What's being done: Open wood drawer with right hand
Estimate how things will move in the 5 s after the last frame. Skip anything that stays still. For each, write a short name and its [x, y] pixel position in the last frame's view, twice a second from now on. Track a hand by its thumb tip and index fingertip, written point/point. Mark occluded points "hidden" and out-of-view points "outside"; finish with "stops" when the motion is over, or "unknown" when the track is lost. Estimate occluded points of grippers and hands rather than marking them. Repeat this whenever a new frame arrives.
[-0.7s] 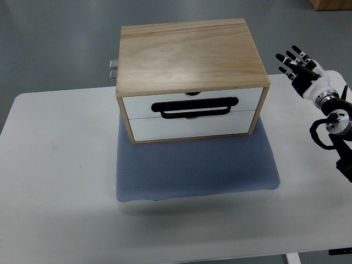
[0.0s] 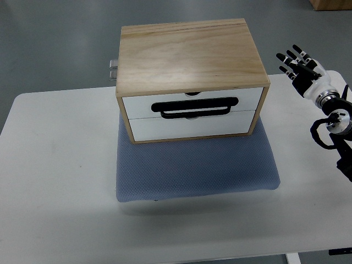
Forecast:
black and white robot hand: [277, 55]/[294, 46] [275, 57]/[292, 48] [275, 57]/[291, 48] [283, 52]/[299, 42] [284, 46]/[294, 30] [260, 47]/[258, 17] [237, 48]/[220, 5] [211, 93]/[177, 49] [208, 122]/[172, 84] [209, 133]/[173, 99] [211, 138]/[176, 105]

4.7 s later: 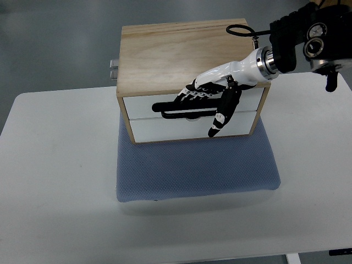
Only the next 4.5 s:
white-front wooden drawer with black handle: [194, 104] [194, 106] [194, 108] [195, 110] [196, 113] [196, 116] stops
black and white robot hand: [210, 136]/[175, 103] [212, 141]/[177, 107] [213, 145]/[179, 112] [215, 150]/[181, 115] [222, 149]/[183, 115] [228, 148]/[184, 115] [230, 135]/[182, 99] outside outside [320, 0]/[332, 0]

